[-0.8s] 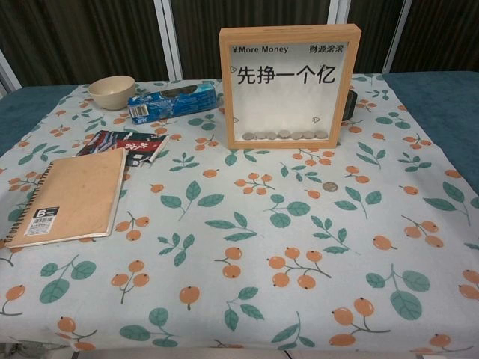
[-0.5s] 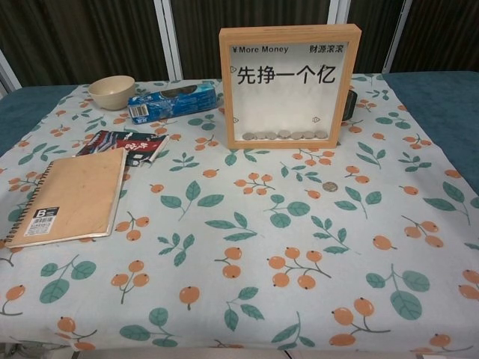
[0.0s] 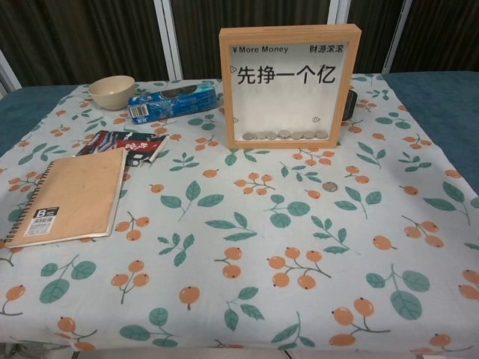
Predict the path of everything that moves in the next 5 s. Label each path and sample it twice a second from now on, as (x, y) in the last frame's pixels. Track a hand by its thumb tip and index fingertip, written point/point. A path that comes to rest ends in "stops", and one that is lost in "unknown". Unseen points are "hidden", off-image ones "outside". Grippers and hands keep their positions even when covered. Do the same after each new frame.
right robot hand: outside (475, 155)/(446, 71) (421, 175)/(383, 101) (378, 189)/(339, 119) (357, 194)/(333, 144) (342, 195)/(329, 164) (337, 196)/(327, 171) (335, 195)/(328, 178) (334, 194)/(327, 183) stops

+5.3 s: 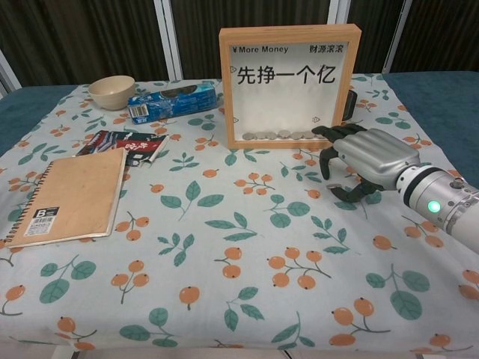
silver coin: (334, 186) (333, 187) (331, 184) (330, 182) (328, 166) (339, 95) (358, 10) hidden (295, 10) (292, 33) (285, 95)
right robot hand: (332, 190)/(326, 178) (331, 191)/(324, 176) (330, 187)/(325, 177) (329, 184)/(328, 177) (329, 168)/(328, 163) (341, 95)/(339, 88) (361, 7)/(357, 0) outside (294, 9)/(297, 4) (294, 19)/(297, 11) (320, 20)/(318, 5)

